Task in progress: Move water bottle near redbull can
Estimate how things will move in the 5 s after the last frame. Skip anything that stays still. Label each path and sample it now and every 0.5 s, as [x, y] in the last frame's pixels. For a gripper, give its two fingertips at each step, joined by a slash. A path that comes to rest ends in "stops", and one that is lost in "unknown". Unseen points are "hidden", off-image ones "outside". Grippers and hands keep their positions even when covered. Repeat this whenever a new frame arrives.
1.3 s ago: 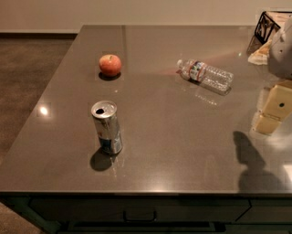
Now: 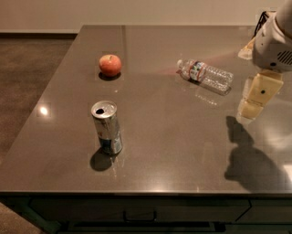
clear plastic water bottle: [206, 75] [206, 75] [206, 75] [206, 75] [206, 75] [206, 75] [206, 75] [206, 74] [201, 74] [194, 75] [181, 85]
robot gripper: [244, 121]/[239, 55] [235, 105]/[237, 49] [230, 95]/[237, 47] [227, 90]/[236, 48] [221, 90]/[232, 52] [216, 91]/[227, 56] [213, 90]/[222, 65] [211, 88]/[218, 71] [209, 85]/[214, 70] [205, 86]/[209, 71] [193, 97]/[197, 80]

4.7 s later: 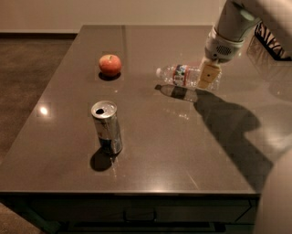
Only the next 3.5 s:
clear plastic water bottle: [190, 77] [176, 88] [161, 98] [150, 104] [140, 110] [132, 115] [131, 118] [129, 120]
robot gripper: [202, 87]/[206, 72] [189, 100]/[192, 83] [176, 111]/[178, 93] [165, 118]/[168, 99] [155, 124]/[157, 105] [147, 129]/[149, 110] [146, 132]/[148, 112] [145, 134]/[147, 114]

